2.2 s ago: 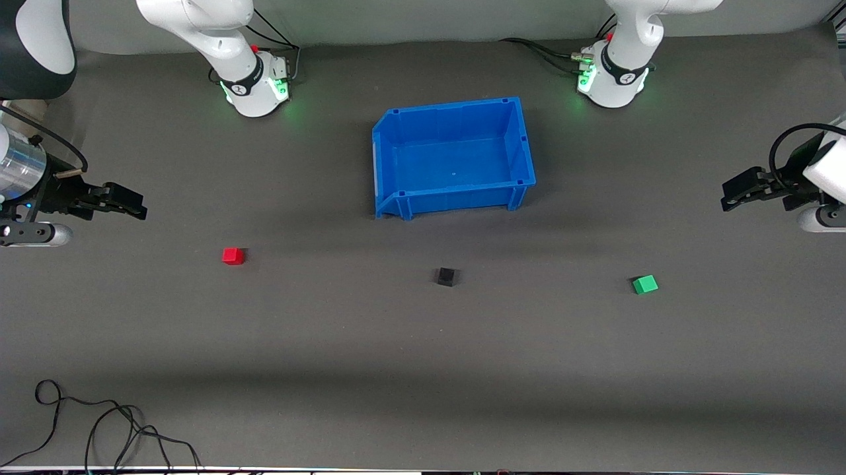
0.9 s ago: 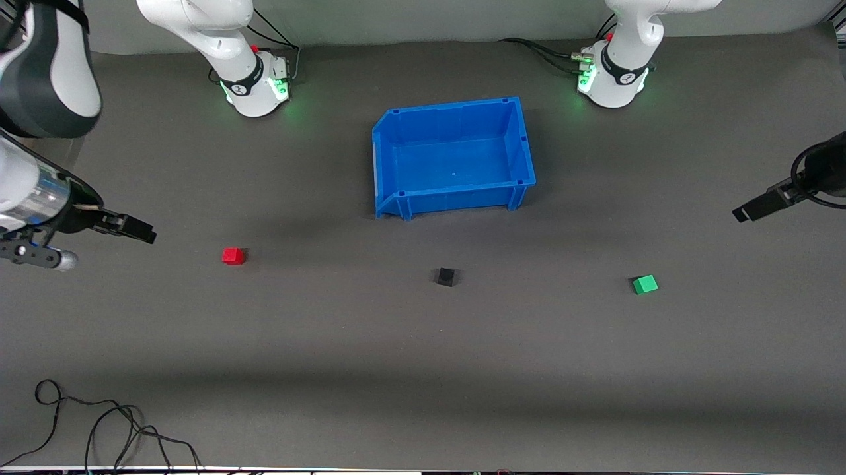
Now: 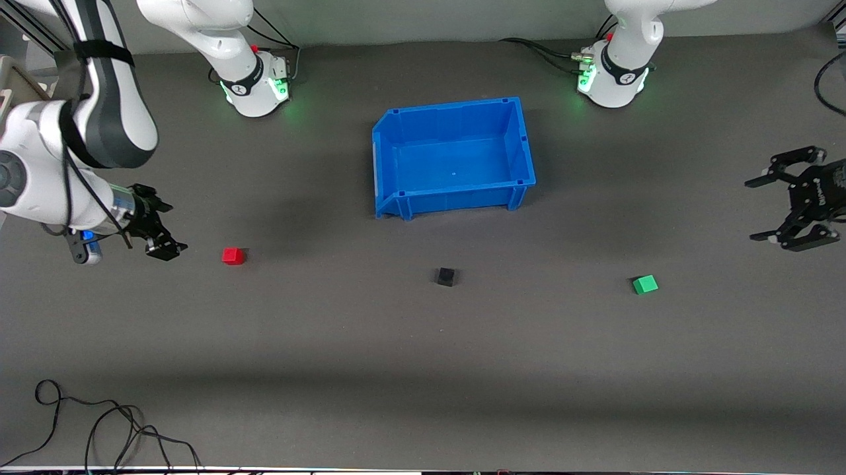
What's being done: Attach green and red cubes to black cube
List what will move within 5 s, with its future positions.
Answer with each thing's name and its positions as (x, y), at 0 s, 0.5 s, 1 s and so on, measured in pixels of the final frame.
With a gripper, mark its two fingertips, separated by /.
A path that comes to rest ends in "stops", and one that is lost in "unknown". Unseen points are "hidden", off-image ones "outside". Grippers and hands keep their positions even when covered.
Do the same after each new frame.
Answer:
red cube: (233, 256) (233, 256) (233, 256) (233, 256) (236, 257) (251, 261) (266, 265) (329, 272) (390, 277) (416, 274) (426, 272)
green cube: (645, 284) (645, 284) (645, 284) (645, 284) (645, 284) (645, 285) (645, 286) (607, 286) (559, 280) (511, 272) (479, 278)
robot's left gripper: (752, 237)/(746, 188) (715, 262)/(709, 219) (686, 288)/(678, 250) (669, 297)/(655, 262) (659, 297)/(647, 263) (652, 291)/(644, 270) (652, 293)/(647, 279) (629, 303)/(626, 288) (561, 291)/(561, 277) (510, 279)/(513, 266) (482, 291)/(485, 278)
robot's right gripper: (172, 211)/(184, 248) (197, 218)/(202, 253) (213, 233)/(216, 264) (229, 239)/(232, 269) (230, 242)/(233, 267) (229, 252)/(231, 266) (258, 260)/(259, 274) (327, 267)/(326, 283) (388, 275)/(385, 290) (418, 264)/(416, 279) (425, 264)/(422, 278)

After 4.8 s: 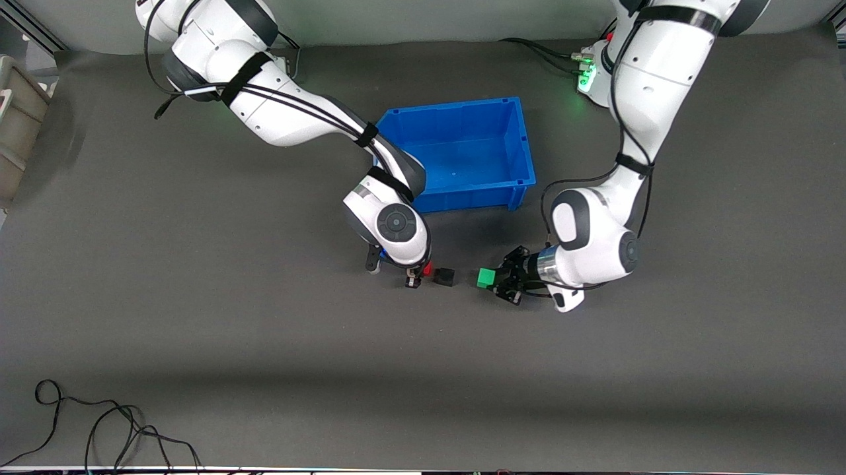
green cube: (486, 277) (465, 280) (461, 280) stops
robot's left gripper: (488, 288)/(491, 275) (468, 290)/(471, 278) (464, 290)/(467, 277) (462, 292)/(464, 279) (470, 306)/(476, 273) (558, 308)/(570, 274) (650, 282)/(676, 254) (717, 244)/(758, 234) (711, 221)/(766, 220) (708, 209)/(763, 211) (712, 200)/(768, 202)
robot's right gripper: (424, 261)/(421, 275) (427, 268)/(424, 282) (428, 269)/(425, 283) (429, 270)/(426, 284) (430, 269)/(426, 285) (424, 264)/(418, 299) (327, 243)/(334, 279) (247, 216)/(275, 245) (147, 211)/(188, 226) (91, 206)/(142, 208) (86, 209)/(135, 205)

